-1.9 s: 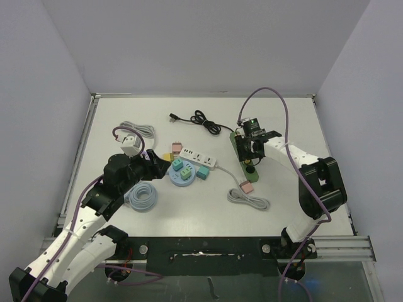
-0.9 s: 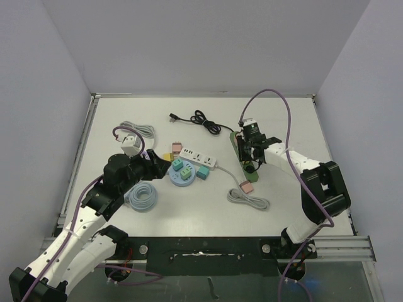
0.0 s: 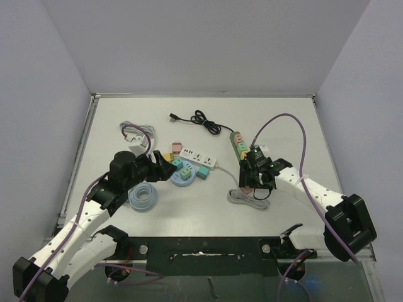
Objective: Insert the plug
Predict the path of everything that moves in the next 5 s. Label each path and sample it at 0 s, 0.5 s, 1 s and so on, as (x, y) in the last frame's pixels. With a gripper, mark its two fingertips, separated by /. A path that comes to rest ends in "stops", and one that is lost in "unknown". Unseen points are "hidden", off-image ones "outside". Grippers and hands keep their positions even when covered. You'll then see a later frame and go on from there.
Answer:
pink plug adapter: (247, 187) (247, 187) (235, 186) (217, 185) (203, 184) (201, 182) (199, 179) (196, 170) (191, 161) (190, 160) (193, 158)
robot's left gripper: (165, 167)/(176, 167) (166, 168)/(177, 168) (166, 168)/(177, 167) (181, 172)/(189, 169) (191, 186)/(198, 180) (198, 184)/(201, 182) (198, 175)/(199, 174) (195, 164)/(195, 163) (192, 159)/(192, 157) (190, 157)/(189, 155) (187, 158)/(187, 156)
robot's right gripper: (242, 186)/(255, 187) (240, 189)/(252, 189) (238, 185)/(247, 185) (222, 184)/(229, 181) (201, 187)/(207, 182) (196, 187)/(201, 182) (196, 181)/(207, 177) (198, 162)/(204, 163) (192, 160)/(193, 161) (190, 160)/(191, 161) (194, 159)/(195, 160)

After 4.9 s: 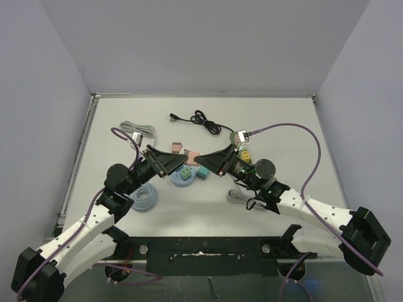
pink plug adapter: (193, 159) (192, 158) (194, 159) (227, 158) (250, 169) stops
robot's left gripper: (187, 158)/(187, 156) (187, 157)/(188, 156) (188, 159)/(189, 157) (163, 167)/(175, 163) (156, 172)/(170, 170) stops
robot's right gripper: (195, 159)/(195, 159) (193, 159)/(194, 160) (193, 160)/(193, 160) (232, 149)/(236, 149) (249, 172)/(254, 172) (251, 167)/(256, 166) (249, 168)/(253, 167) (248, 168)/(252, 166) (246, 167)/(250, 166) (245, 167)/(250, 166) (246, 167)/(255, 165)

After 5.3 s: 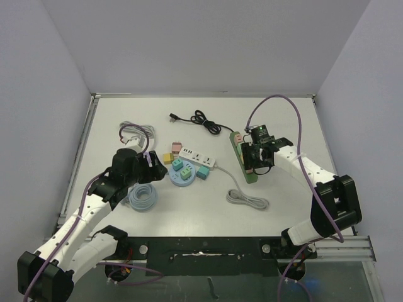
teal plug adapter: (202, 173) (202, 173) (202, 173) (202, 173) (202, 173) (202, 173) (202, 173) (202, 172) (203, 163) (198, 162) (194, 162)
robot's left gripper: (153, 172)/(166, 170) (153, 171)/(166, 169) (152, 170)/(165, 168) (152, 170)/(165, 168) (153, 171)/(167, 169) (155, 170)/(169, 167) (156, 169)/(169, 166) (157, 169)/(170, 167) (173, 171)/(183, 170) (189, 162)/(198, 164) (192, 157)/(194, 158)
robot's right gripper: (246, 168)/(254, 167) (245, 171)/(250, 170) (244, 174)/(249, 173) (239, 172)/(251, 171) (223, 165)/(239, 164) (202, 170)/(214, 172) (197, 167)/(210, 170) (199, 174)/(207, 176) (199, 160)/(206, 164) (193, 155)/(198, 160) (190, 155)/(196, 161)

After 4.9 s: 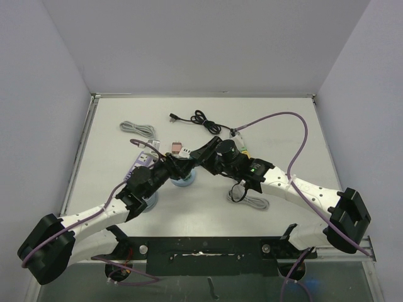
teal plug adapter: (194, 162) (196, 163) (197, 164) (199, 165) (197, 160) (199, 156) (207, 151) (206, 157) stops
robot's left gripper: (189, 158)/(195, 159) (193, 160)/(195, 160) (195, 163)/(196, 162) (195, 165)/(196, 164) (193, 161)/(193, 161) (183, 164)/(187, 159) (169, 178)/(177, 170) (164, 182)/(173, 175) stops
robot's right gripper: (191, 156)/(197, 161) (190, 154)/(203, 162) (208, 158)/(217, 156) (199, 161)/(202, 161) (196, 162)/(196, 162) (200, 156)/(202, 156) (206, 155)/(210, 152) (201, 161)/(204, 158) (206, 158)/(208, 154) (206, 166)/(207, 162) (205, 159)/(207, 155)

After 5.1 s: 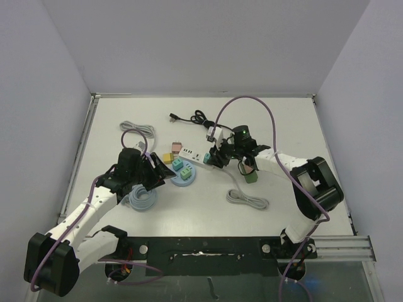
teal plug adapter: (208, 159) (207, 159) hidden hidden (216, 163) (216, 163) (216, 163) (216, 163) (216, 163) (216, 163) hidden
pink plug adapter: (177, 148) (177, 148) (174, 146) (171, 144) (171, 144) (171, 144) (170, 143) (168, 142) (174, 128) (178, 116) (175, 117)
white power strip: (198, 158) (198, 158) (202, 158) (208, 159) stops
robot's left gripper: (166, 181)/(175, 175) (166, 181)/(174, 175) (164, 180)/(173, 174) (159, 171)/(170, 164) (158, 148)/(173, 145) (161, 144)/(175, 146) (163, 146)/(173, 148) (168, 142)/(174, 144) (177, 129)/(183, 127) (181, 118)/(182, 113) (178, 118)/(177, 112)
robot's right gripper: (206, 162)/(208, 158) (204, 162)/(206, 158) (198, 158)/(200, 154) (212, 165)/(216, 162) (213, 159)/(223, 154) (217, 154)/(228, 152) (218, 157)/(227, 156) (218, 157)/(227, 156) (215, 155)/(226, 152) (193, 144)/(207, 136) (174, 127)/(190, 119)

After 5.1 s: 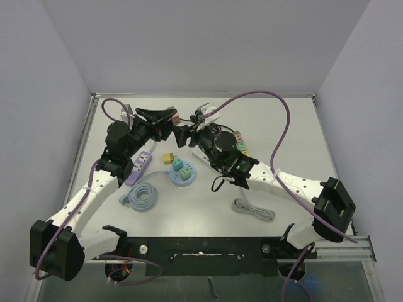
pink plug adapter: (174, 117) (173, 117) (181, 125) (195, 140) (203, 148) (206, 152) stops
robot's left gripper: (178, 118)/(176, 111) (177, 120)/(175, 113) (171, 129)/(174, 120) (146, 145)/(159, 143) (146, 152)/(159, 152) (145, 153)/(159, 153) (145, 154)/(159, 154) (145, 154)/(159, 154) (145, 154)/(158, 153) (143, 157)/(158, 155) (149, 167)/(164, 162)
robot's right gripper: (172, 126)/(188, 117) (171, 119)/(179, 115) (179, 129)/(183, 126) (200, 138)/(203, 136) (203, 150)/(206, 147) (205, 156)/(209, 153) (207, 157)/(210, 154) (206, 157)/(209, 154) (206, 159)/(209, 157) (202, 158)/(210, 152) (204, 145)/(217, 140)

